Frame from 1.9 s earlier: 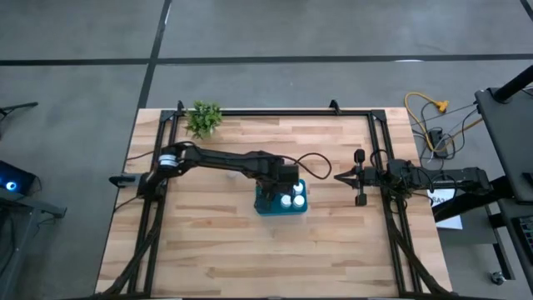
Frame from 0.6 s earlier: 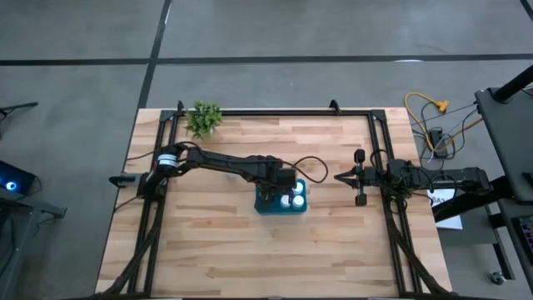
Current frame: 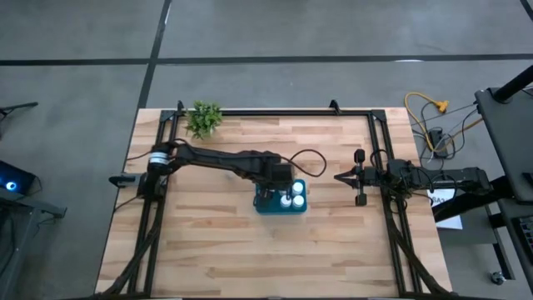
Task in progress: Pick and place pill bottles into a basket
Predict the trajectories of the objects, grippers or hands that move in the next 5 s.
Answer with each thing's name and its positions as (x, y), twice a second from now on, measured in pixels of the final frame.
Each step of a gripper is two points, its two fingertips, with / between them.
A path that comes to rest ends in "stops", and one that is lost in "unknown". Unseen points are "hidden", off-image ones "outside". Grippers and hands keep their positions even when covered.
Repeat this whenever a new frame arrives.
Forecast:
white pill bottle: (231, 170) (231, 170) (231, 170) (231, 170) (231, 170) (231, 170) (231, 170) (231, 170) (232, 170) (234, 171) (242, 176)
robot's left gripper: (276, 178)/(274, 189) (275, 170)/(273, 182) (264, 161)/(264, 172) (241, 159)/(241, 171) (231, 159)/(231, 170) (233, 156)/(233, 166) (235, 157)/(235, 167) (235, 159)/(235, 169) (236, 162)/(236, 170) (237, 163)/(237, 169) (244, 169)/(243, 176)

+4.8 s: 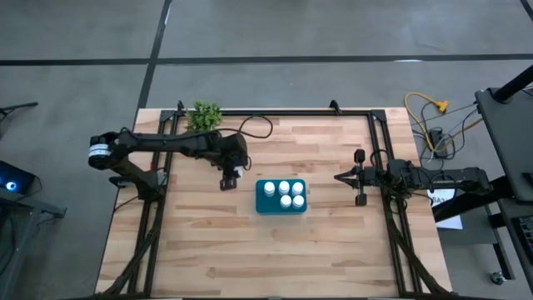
white pill bottle: (237, 172) (250, 182) (262, 193) (271, 202) stops
robot's left gripper: (242, 165)/(242, 172) (251, 180)/(250, 188) (270, 192)/(268, 200) (275, 195)/(274, 203) (274, 198)/(272, 205) (276, 195)/(275, 207) (278, 190)/(276, 206) (269, 180)/(267, 196) (258, 166)/(257, 184) (235, 147)/(236, 165) (232, 150)/(232, 168)

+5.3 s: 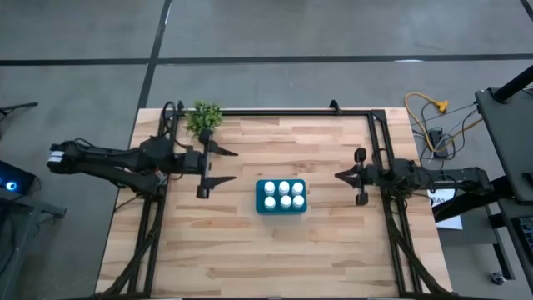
robot's left gripper: (231, 151)/(231, 172) (210, 148)/(207, 165) (180, 141)/(176, 158) (179, 144)/(174, 160) (189, 152)/(185, 168) (196, 156)/(192, 172) (205, 163)/(202, 178) (211, 174)/(209, 188) stops
robot's right gripper: (334, 176)/(334, 176) (345, 163)/(345, 163) (359, 149)/(359, 149) (370, 145)/(370, 145) (360, 149)/(360, 149) (338, 166)/(338, 166) (335, 173)/(335, 173) stops

